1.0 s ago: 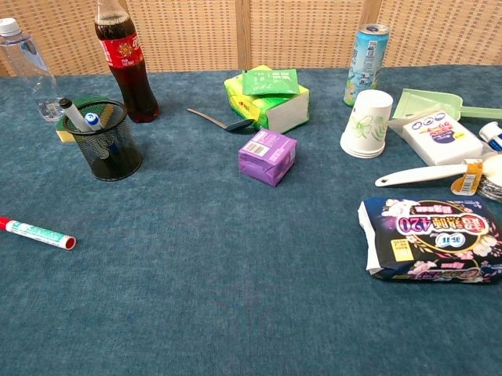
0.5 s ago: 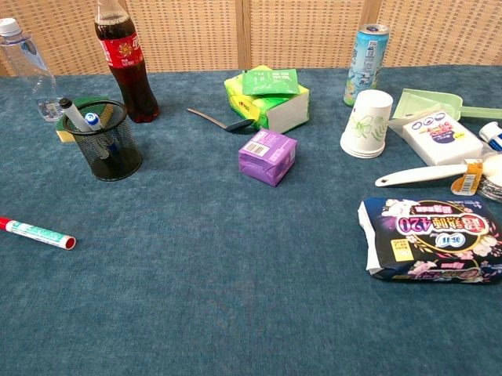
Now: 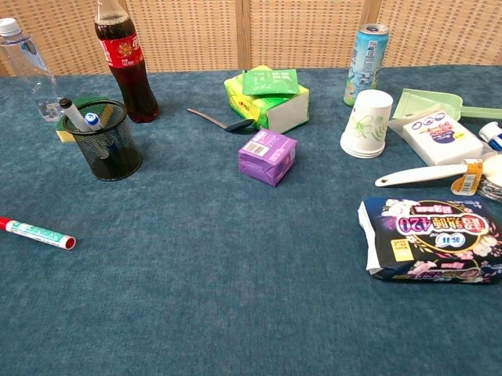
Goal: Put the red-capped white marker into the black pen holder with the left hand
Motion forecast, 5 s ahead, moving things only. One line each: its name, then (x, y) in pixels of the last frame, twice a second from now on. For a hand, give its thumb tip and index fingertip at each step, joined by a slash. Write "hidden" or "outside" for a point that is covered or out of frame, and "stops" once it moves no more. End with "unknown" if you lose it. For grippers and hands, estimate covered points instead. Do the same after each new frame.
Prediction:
red-capped white marker: (35, 233) (35, 233) (35, 233) (35, 233) (35, 233) (35, 233) (31, 225) (26, 189) hidden hidden (39, 27)
left robot hand: outside (0, 211)/(14, 173) (9, 232)/(36, 201) (22, 240)/(49, 214) (33, 243)/(57, 222) (39, 246)/(62, 227) (40, 238)/(53, 223) (35, 199)/(43, 181) outside outside outside

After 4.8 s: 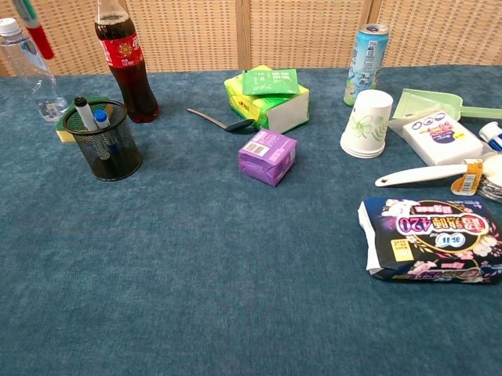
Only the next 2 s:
red-capped white marker: (29, 16) (53, 43) (83, 85) (105, 124) (105, 124)

